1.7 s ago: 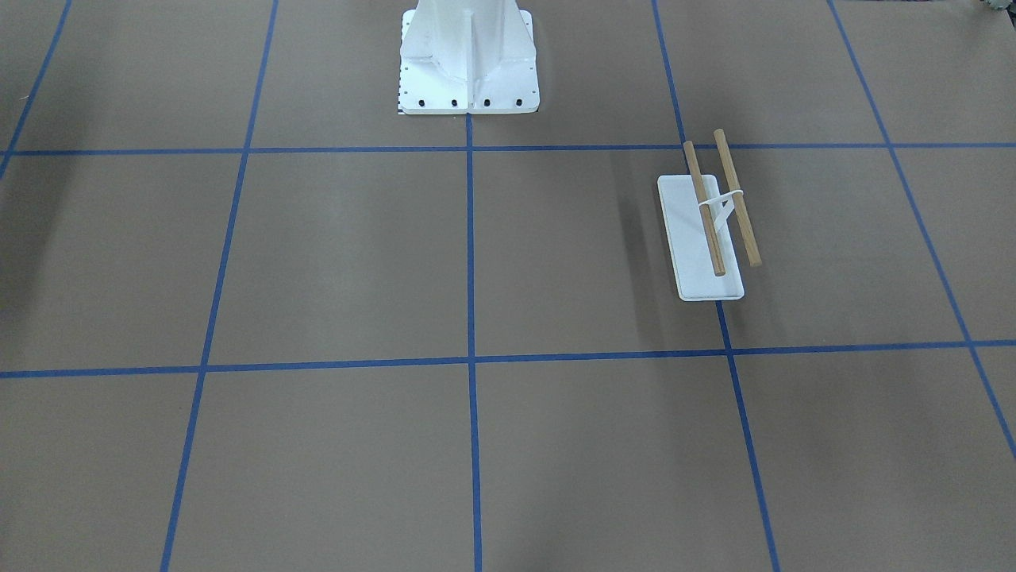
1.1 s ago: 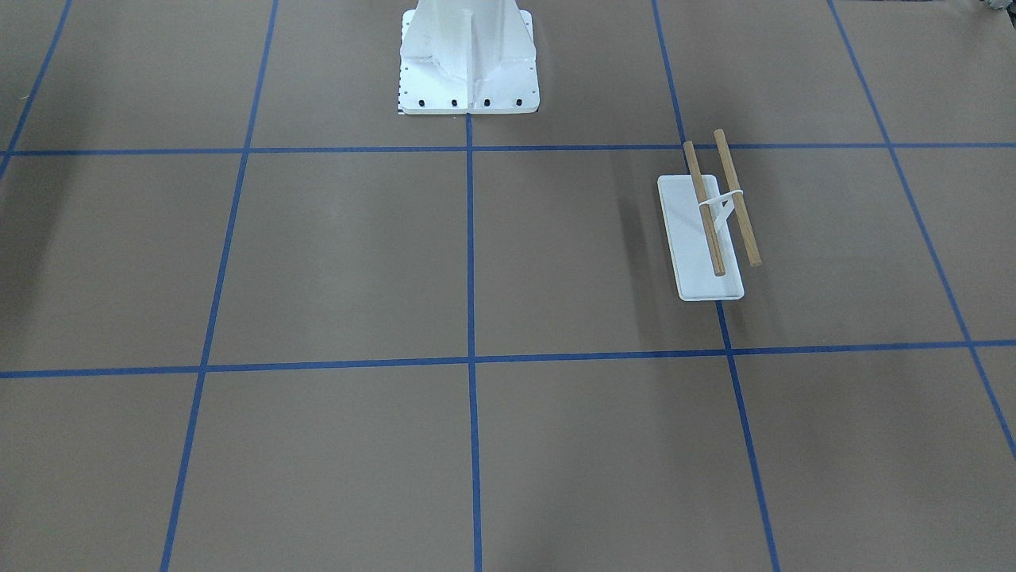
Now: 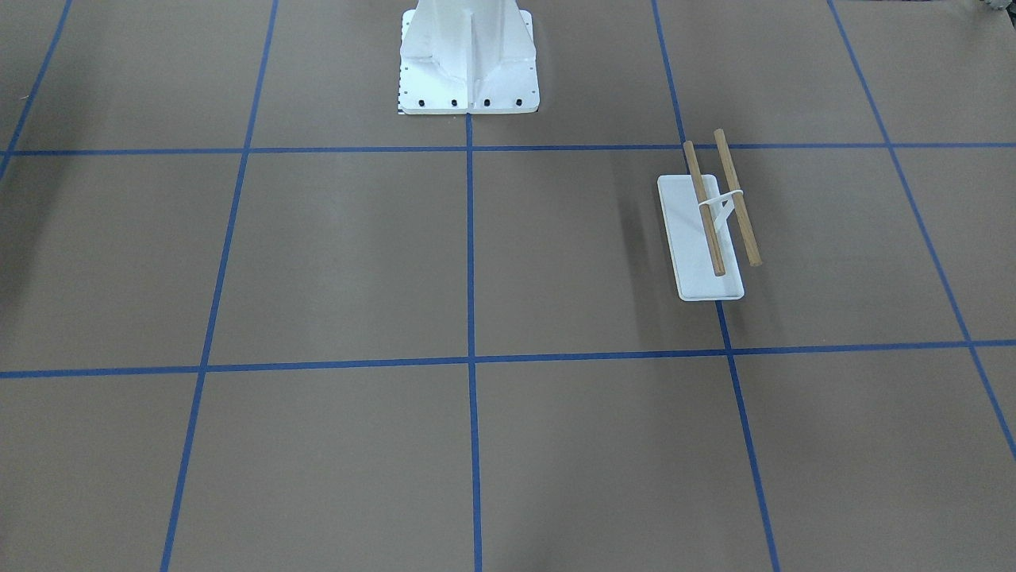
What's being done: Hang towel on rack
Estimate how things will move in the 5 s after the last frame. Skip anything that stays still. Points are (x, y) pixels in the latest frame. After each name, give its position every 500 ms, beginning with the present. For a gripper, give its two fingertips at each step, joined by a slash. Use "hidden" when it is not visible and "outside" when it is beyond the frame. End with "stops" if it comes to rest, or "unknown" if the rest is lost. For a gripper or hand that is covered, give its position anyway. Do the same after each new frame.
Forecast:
robot's left gripper: outside outside outside outside outside outside outside outside outside outside/(1009, 188) (883, 229)/(836, 187)
robot's right gripper: outside outside outside outside outside outside outside outside outside (81, 324)/(80, 324) (264, 307)/(262, 308)

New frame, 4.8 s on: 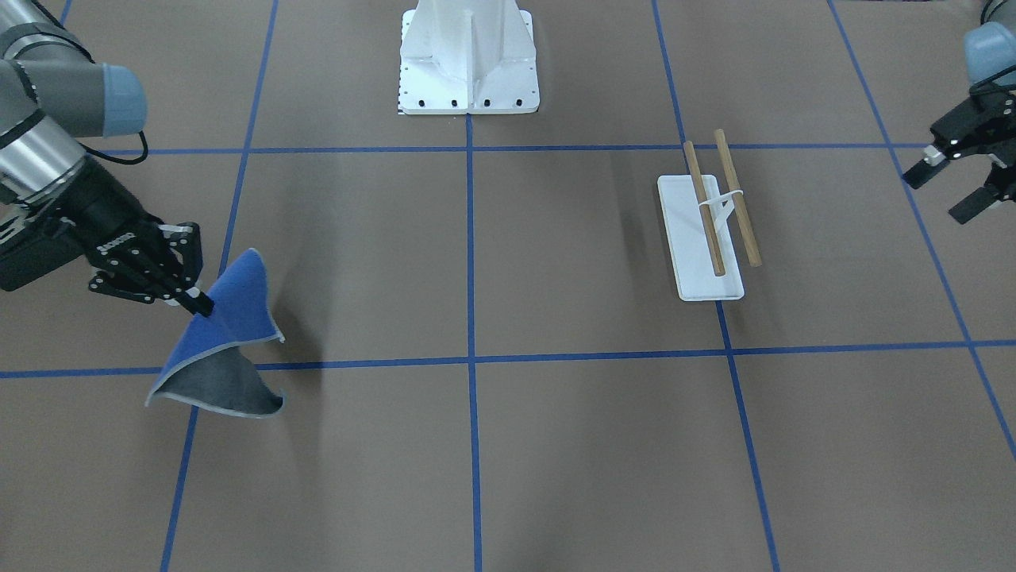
blue and grey towel: (224, 343) (300, 331) (377, 318) (424, 311) (434, 310) (432, 296) (426, 277) (427, 267) stops
robot's left gripper: (952, 218)/(909, 185) (767, 246)/(719, 197) (671, 251)/(625, 206) (569, 235)/(524, 193) (502, 208)/(458, 166) (499, 217)/(455, 177) (517, 232)/(467, 192) (519, 240)/(468, 202) (513, 236)/(464, 198) (498, 224)/(452, 187) (474, 213)/(467, 208)
robot's right gripper: (207, 317)/(206, 318) (346, 274)/(345, 275) (399, 270)/(398, 271) (431, 277)/(430, 277) (442, 276)/(441, 276) (451, 263)/(450, 263) (431, 241)/(430, 241) (437, 225)/(435, 225) stops

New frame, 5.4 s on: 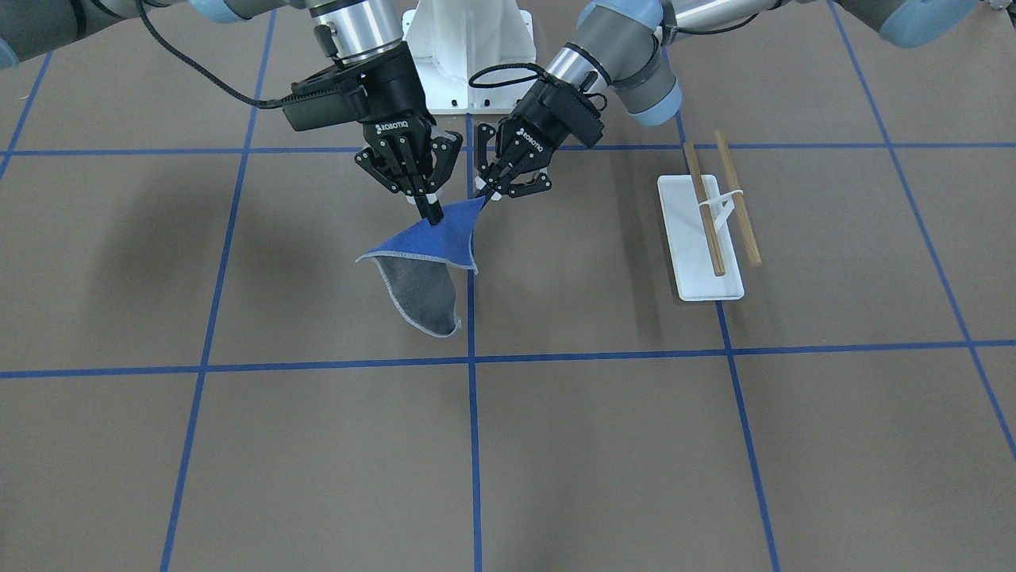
blue and grey towel: (427, 264) (475, 220) (501, 235) (524, 259) (598, 261) (672, 261) (732, 261) (724, 269) stops
robot's left gripper: (472, 210)/(471, 209) (466, 199)/(465, 198) (463, 179)/(462, 178) (521, 200)/(520, 200) (609, 210)/(608, 209) (689, 215)/(688, 214) (777, 223)/(776, 223) (825, 240)/(823, 239) (851, 256)/(813, 223) (922, 263)/(863, 224) outside/(1012, 228)
robot's right gripper: (438, 224)/(437, 225) (439, 218)/(394, 223) (341, 244)/(268, 254) (227, 266)/(145, 278) (99, 270)/(15, 290) outside outside outside outside outside outside

